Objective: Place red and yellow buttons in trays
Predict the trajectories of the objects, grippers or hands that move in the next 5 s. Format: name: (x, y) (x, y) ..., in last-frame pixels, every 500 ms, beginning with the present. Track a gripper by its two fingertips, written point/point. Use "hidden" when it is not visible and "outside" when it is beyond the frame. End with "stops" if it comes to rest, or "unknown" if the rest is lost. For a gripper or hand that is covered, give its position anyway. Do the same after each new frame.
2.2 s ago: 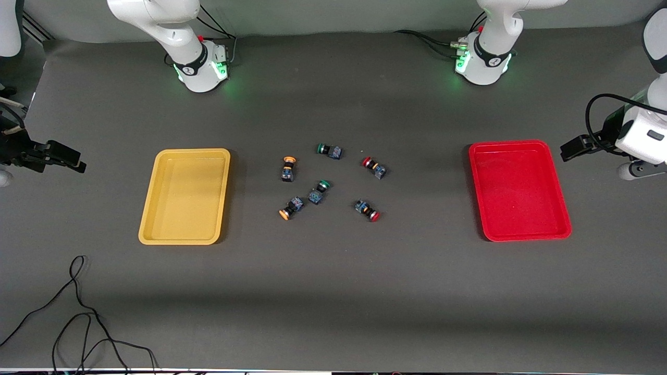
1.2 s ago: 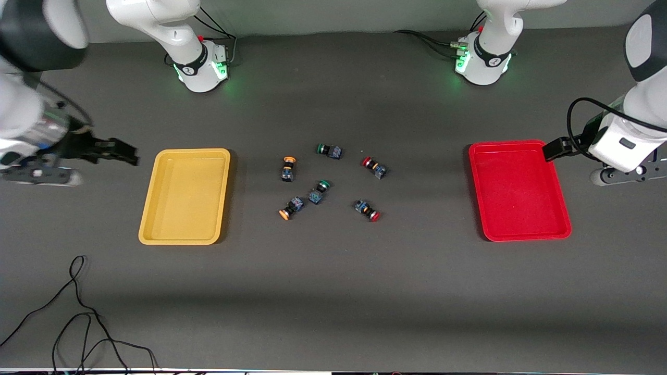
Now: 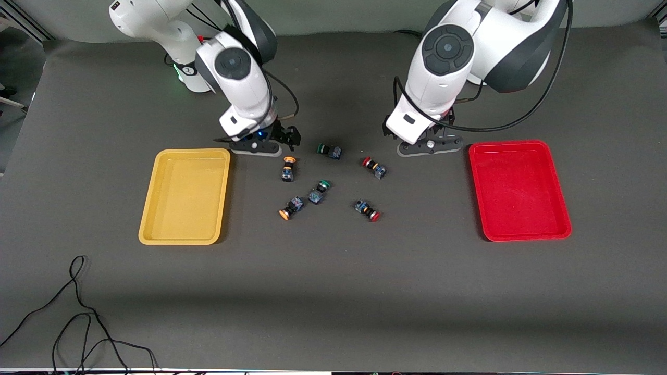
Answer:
yellow button: (289, 168) (289, 168) (289, 168) (286, 168) (210, 181) (162, 197) (168, 203) stops
red button: (374, 167) (374, 167) hidden hidden hidden hidden hidden (483, 145) (510, 161) (509, 170) hidden
robot's left gripper: (396, 136)/(432, 132) (377, 151)/(408, 146) (364, 161)/(393, 155) (360, 165)/(387, 159) (363, 170)/(387, 165) (371, 176)/(383, 172) (393, 165)/(403, 162) (488, 158)/(499, 157) (494, 177)/(504, 177) (501, 177)/(518, 178) (443, 167)/(474, 163)
robot's right gripper: (262, 146)/(291, 149) (273, 166)/(299, 169) (278, 172)/(295, 174) (273, 175)/(283, 176) (202, 191)/(213, 190) (155, 200)/(165, 199) (163, 206)/(173, 205) (159, 209)/(179, 206) (160, 204)/(189, 207) (247, 190)/(270, 209) (278, 199)/(297, 217)

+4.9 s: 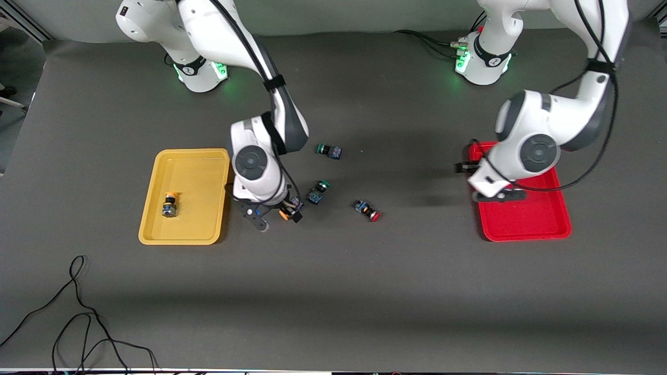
yellow button: (292, 208) (292, 208) (288, 207) (251, 204) (184, 208) (188, 208) (193, 208) stops
red button: (367, 210) (367, 210) (367, 210) (367, 210) (367, 210) hidden hidden hidden hidden (528, 205) (528, 205)
robot's left gripper: (463, 169)/(493, 167) (391, 185)/(419, 172) (363, 213)/(384, 195) (363, 220)/(380, 204) (366, 215)/(373, 209) (411, 195)/(420, 190) (504, 192)/(515, 190) (529, 210)/(540, 210) (523, 199)/(550, 202) (528, 175)/(565, 174) (536, 161)/(577, 160)
robot's right gripper: (274, 197)/(293, 216) (283, 202)/(299, 219) (287, 209)/(293, 215) (249, 205)/(257, 211) (161, 218)/(172, 217) (174, 216)/(183, 214) (186, 213)/(200, 210) (163, 219)/(191, 217) (149, 206)/(183, 205) (124, 199)/(160, 200) (79, 180)/(114, 180)

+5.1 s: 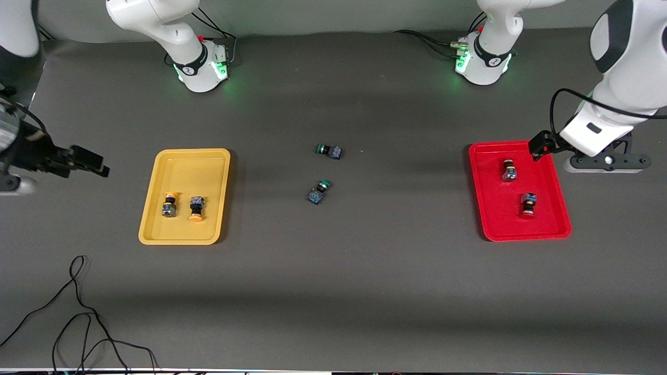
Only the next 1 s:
robot's left gripper: (536, 158)/(577, 158) (547, 151)/(589, 150) (551, 152)/(594, 150)
robot's right gripper: (71, 174)/(107, 174) (51, 165)/(88, 167) (50, 163)/(87, 164)

